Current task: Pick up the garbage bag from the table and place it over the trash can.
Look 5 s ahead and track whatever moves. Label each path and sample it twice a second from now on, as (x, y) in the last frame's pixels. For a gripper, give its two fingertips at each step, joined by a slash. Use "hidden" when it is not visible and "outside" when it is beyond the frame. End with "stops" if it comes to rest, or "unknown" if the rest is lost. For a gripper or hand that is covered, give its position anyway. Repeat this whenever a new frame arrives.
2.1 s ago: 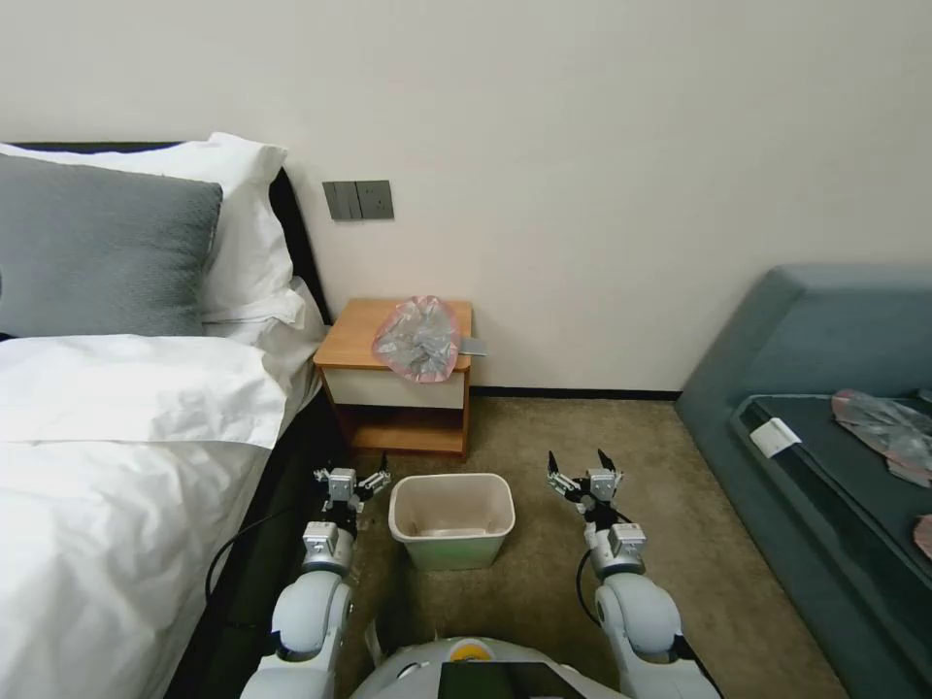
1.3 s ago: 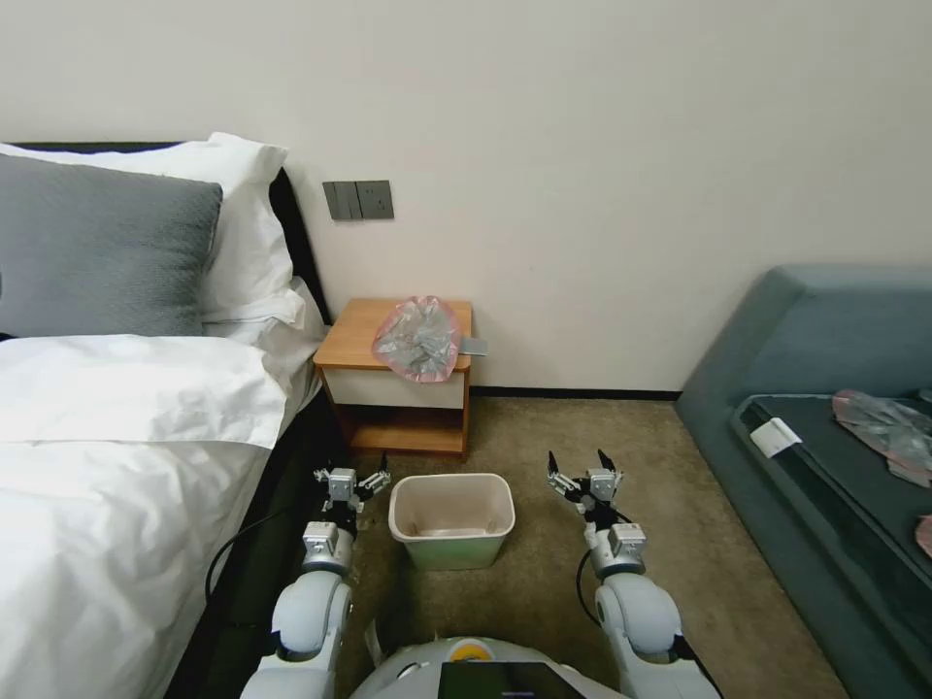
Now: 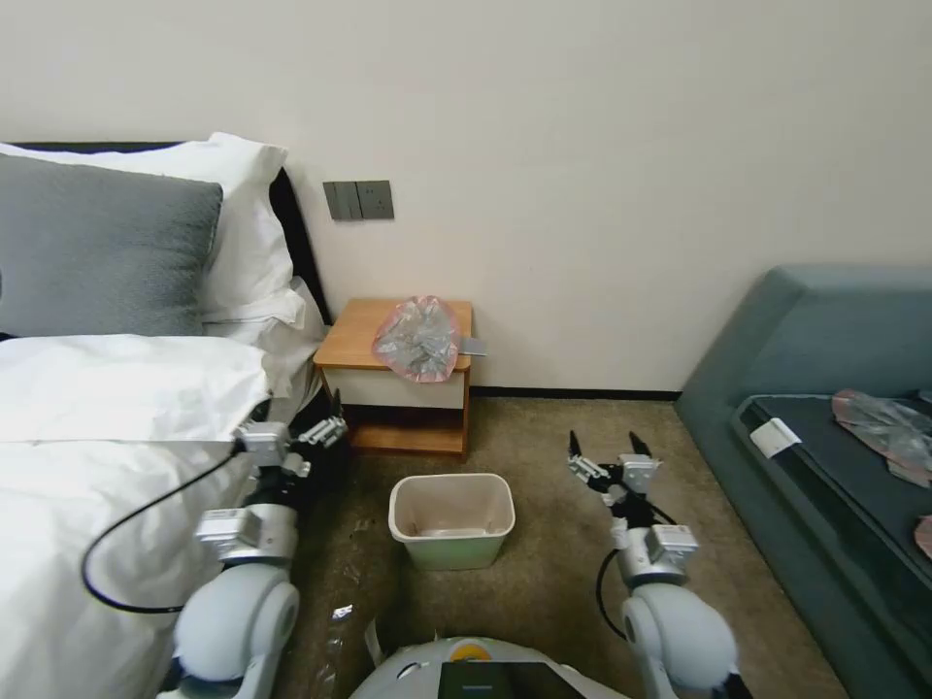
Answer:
gray garbage bag with pink rim: (421, 339) (421, 339) (421, 339) (421, 339) (421, 339) (421, 339) (421, 339) (421, 339) (417, 351) (406, 380) (395, 444)
robot's left gripper: (269, 389)/(336, 387) (278, 413)/(343, 412) (284, 402)/(348, 402) (282, 396)/(346, 396) (279, 401)/(343, 399) (280, 407)/(343, 403) (281, 408)/(344, 405) (281, 410)/(345, 407) (280, 412)/(344, 409) (287, 414)/(349, 411) (290, 413)/(352, 411)
robot's right gripper: (632, 433)/(573, 431) (655, 443)/(591, 437) (626, 417)/(585, 397) (573, 387)/(550, 363) (530, 372)/(524, 343) (503, 363)/(503, 334) (486, 366)/(484, 340) (478, 354)/(476, 338) (476, 344)/(475, 342) (473, 369)/(473, 369) (450, 438)/(450, 437)

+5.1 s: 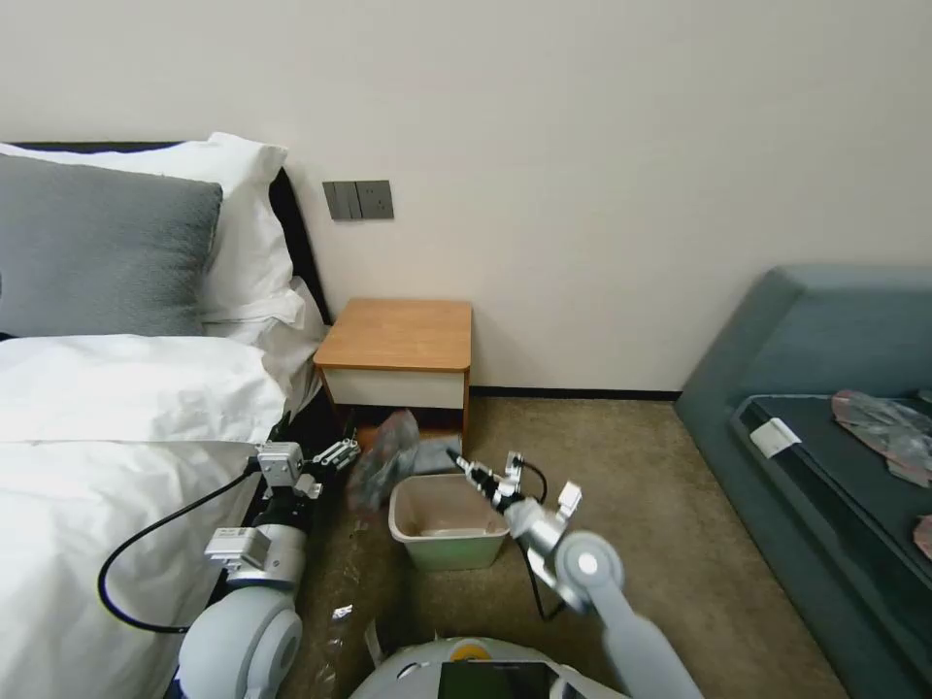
gray garbage bag with pink rim: (393, 459) (402, 471) (411, 484) (419, 497) (422, 498) (421, 498) (420, 498) (421, 503) stops
robot's left gripper: (290, 413)/(353, 411) (291, 412)/(353, 410) (290, 412)/(352, 410) (291, 410)/(352, 409) (341, 431)/(397, 437) (396, 465)/(442, 476) (385, 480)/(411, 482) (380, 492)/(405, 494) (386, 503)/(408, 504) (394, 505)/(400, 505) (400, 486)/(403, 486)
robot's right gripper: (449, 452)/(449, 452) (476, 477)/(476, 477) (492, 486)/(487, 481) (513, 488)/(495, 474) (519, 477)/(499, 462) (519, 477)/(498, 462) (513, 483)/(491, 469) (510, 486)/(488, 473) (513, 490)/(490, 477) (511, 492)/(488, 479) (490, 480)/(463, 473)

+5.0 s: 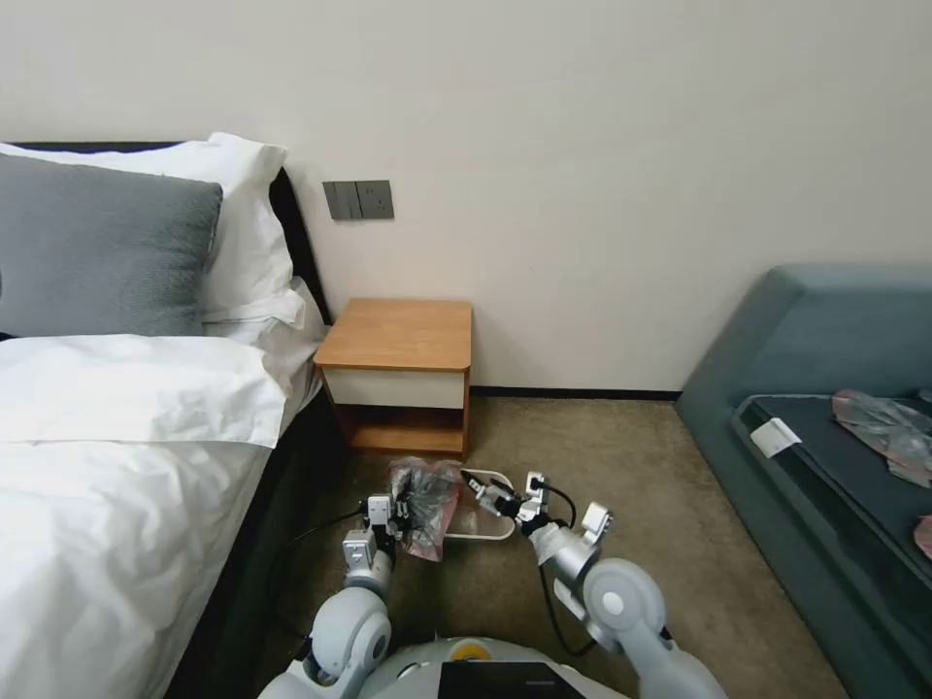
gray garbage bag with pink rim: (425, 504) (430, 494) (431, 494) (433, 491) (437, 487) (444, 478) (452, 463) (452, 464) (450, 462) (443, 457) (437, 451)
light green trash can: (453, 505) (459, 494) (462, 494) (462, 494) (461, 494) (460, 491) (458, 485) (451, 478) (450, 475) (441, 471) (436, 466)
robot's left gripper: (400, 486)/(403, 486) (405, 472)/(408, 472) (408, 468)/(410, 468) (408, 468)/(410, 468) (405, 470)/(408, 470) (404, 471)/(407, 471) (402, 462)/(404, 462) (396, 458)/(398, 458) (395, 456)/(397, 456) (390, 454)/(392, 453) (378, 451)/(380, 451)
robot's right gripper: (490, 480)/(463, 473) (487, 473)/(452, 478) (476, 468)/(449, 472) (467, 467)/(458, 469) (469, 456)/(469, 456) (490, 423)/(490, 423) (517, 431)/(517, 431) (523, 440)/(520, 439) (545, 457)/(523, 448) (553, 461)/(521, 448) (511, 460)/(485, 443)

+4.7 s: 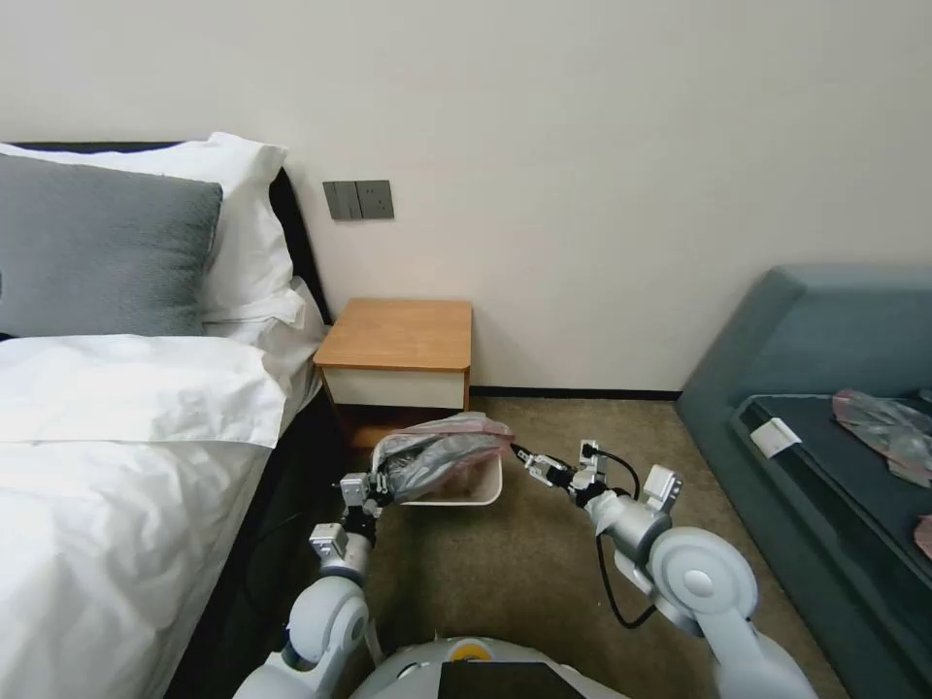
light green trash can: (437, 469) (435, 465) (440, 462) (439, 462) (437, 461) (434, 459) (430, 457) (428, 457) (426, 457) stops
robot's left gripper: (384, 454)/(386, 454) (379, 451)/(382, 451) (384, 447)/(386, 446) (383, 448)/(386, 448) (382, 448)/(384, 448) (378, 449)/(380, 449) (372, 447)/(374, 447) (371, 446)/(373, 445) (370, 447)/(372, 446) (357, 445)/(359, 444) (360, 448)/(361, 448)
robot's right gripper: (547, 456)/(515, 444) (493, 462)/(472, 440) (469, 462)/(453, 440) (455, 447)/(444, 436) (448, 445)/(448, 445) (446, 463)/(446, 463) (438, 500)/(438, 500) (454, 505)/(454, 505) (471, 497)/(466, 496) (494, 513)/(473, 512) (524, 428)/(492, 431)

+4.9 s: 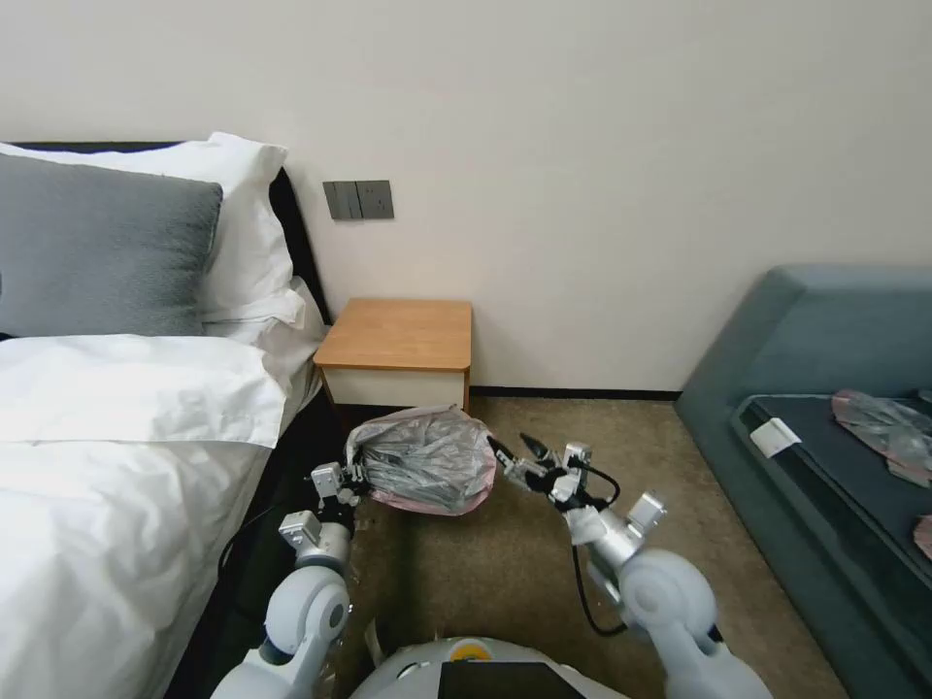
robot's right gripper: (518, 440)/(488, 443) (514, 421)/(484, 421) (501, 416)/(483, 414) (494, 409)/(493, 409) (502, 414)/(502, 414) (494, 431)/(494, 431) (496, 432)/(496, 432) (497, 429)/(497, 429) (502, 432)/(500, 432) (522, 431)/(501, 436) (498, 374)/(466, 393)

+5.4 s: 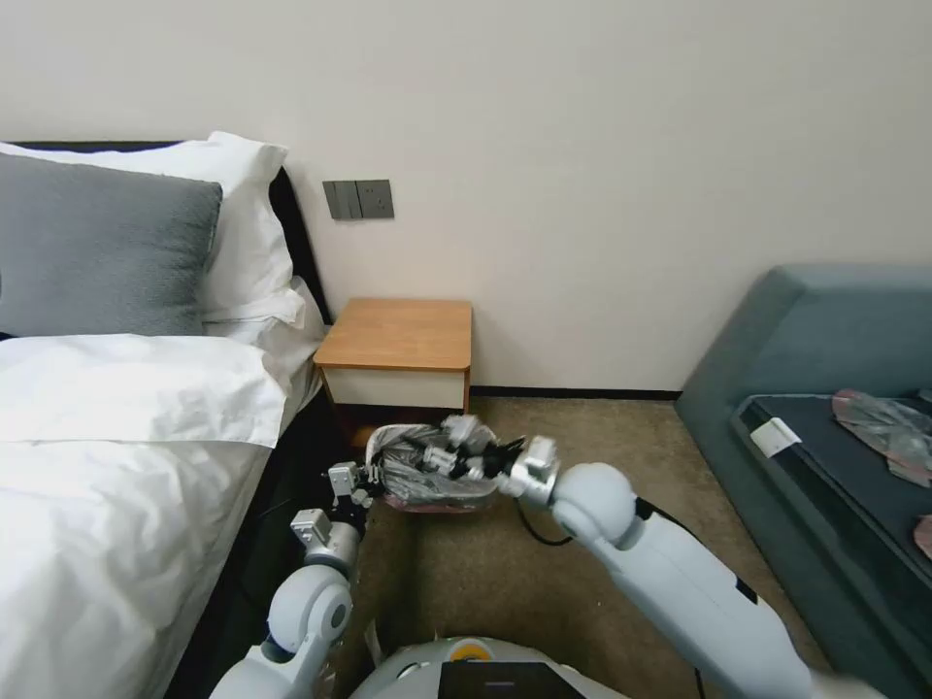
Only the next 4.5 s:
gray garbage bag with pink rim: (433, 466) (437, 467) (441, 469) (447, 471) (452, 474) (457, 476) (457, 476) (455, 477) (449, 478) (447, 487)
light green trash can: (433, 466) (437, 467) (441, 469) (447, 471) (452, 474) (457, 476) (457, 476) (455, 477) (449, 478) (446, 487)
robot's left gripper: (378, 447)/(380, 447) (383, 445)/(385, 445) (387, 440)/(389, 440) (397, 437)/(399, 437) (401, 436)/(403, 436) (406, 439)/(408, 439) (407, 438)/(409, 438) (401, 441)/(404, 442) (396, 446)/(398, 447) (384, 465)/(385, 465)
robot's right gripper: (417, 418)/(404, 437) (412, 450)/(412, 450) (427, 456)/(426, 457) (426, 456)/(426, 456) (433, 454)/(433, 454) (434, 455)/(434, 456) (438, 457)/(438, 457) (430, 459)/(430, 459) (449, 461)/(449, 461) (487, 404)/(484, 406)

